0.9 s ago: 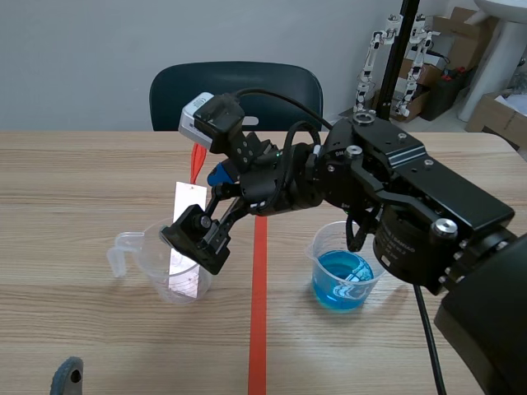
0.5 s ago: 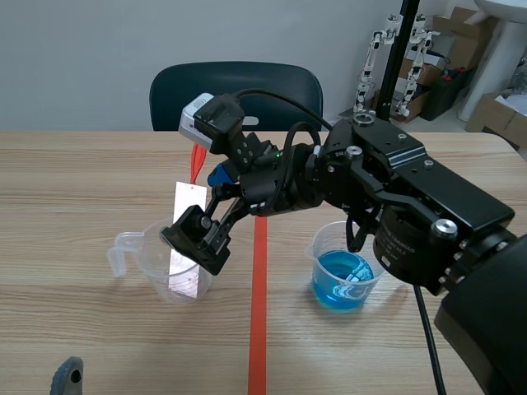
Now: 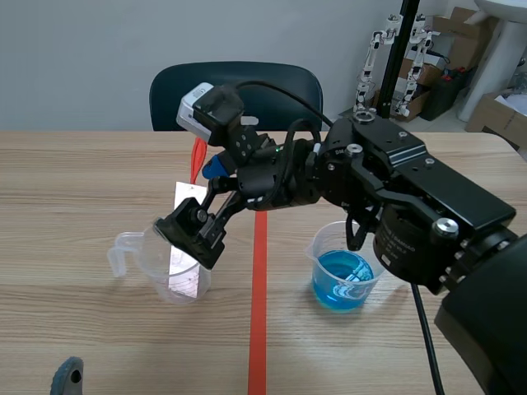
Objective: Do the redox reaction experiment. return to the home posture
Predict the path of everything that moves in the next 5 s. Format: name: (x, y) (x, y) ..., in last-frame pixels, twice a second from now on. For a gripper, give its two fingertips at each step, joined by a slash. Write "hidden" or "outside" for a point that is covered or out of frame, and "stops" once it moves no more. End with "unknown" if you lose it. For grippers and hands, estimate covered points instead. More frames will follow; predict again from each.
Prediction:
robot's left gripper: outside/(54, 360) outside/(11, 360) outside outside outside/(13, 118) outside/(54, 226) outside/(52, 257) outside/(45, 240) stops
robot's right gripper: (162, 222)/(206, 173) (129, 140)/(188, 90) (197, 14)/outside (321, 64)/(402, 14) (357, 158)/(439, 93) (383, 147)/(478, 84) (379, 176)/(480, 103) (416, 197)/(523, 111) (428, 241)/(525, 154) (426, 254)/(522, 166) (426, 254)/(522, 166)

